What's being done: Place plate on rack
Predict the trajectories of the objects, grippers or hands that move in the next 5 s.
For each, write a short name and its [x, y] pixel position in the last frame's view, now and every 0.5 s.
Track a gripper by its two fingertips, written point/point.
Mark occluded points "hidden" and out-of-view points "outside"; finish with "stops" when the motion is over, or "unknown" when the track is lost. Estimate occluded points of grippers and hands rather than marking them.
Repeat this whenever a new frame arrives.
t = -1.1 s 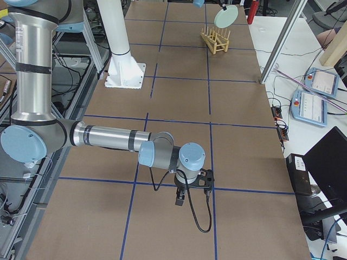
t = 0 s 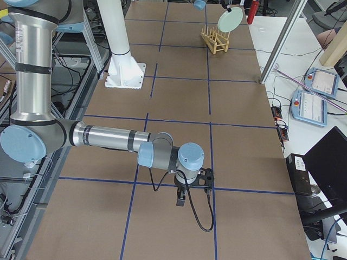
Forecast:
pale green plate: [230, 19] [230, 16] [228, 16] [226, 17] [225, 21] [223, 25] [223, 27] [222, 29] stops
robot's left gripper: [229, 14]/[229, 14] [229, 11]/[229, 11] [227, 11]/[227, 11] [225, 15]/[226, 14] [223, 21]/[223, 20] [223, 23]/[223, 23] [223, 25]/[223, 25] [223, 26]/[223, 26] [223, 26]/[224, 25] [223, 24]/[225, 20] [222, 13]/[224, 9]

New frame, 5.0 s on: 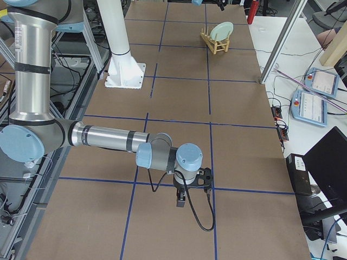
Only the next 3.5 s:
robot's left gripper: [222, 13]/[224, 9] [212, 10]/[211, 11] outside/[208, 4] outside outside outside outside outside

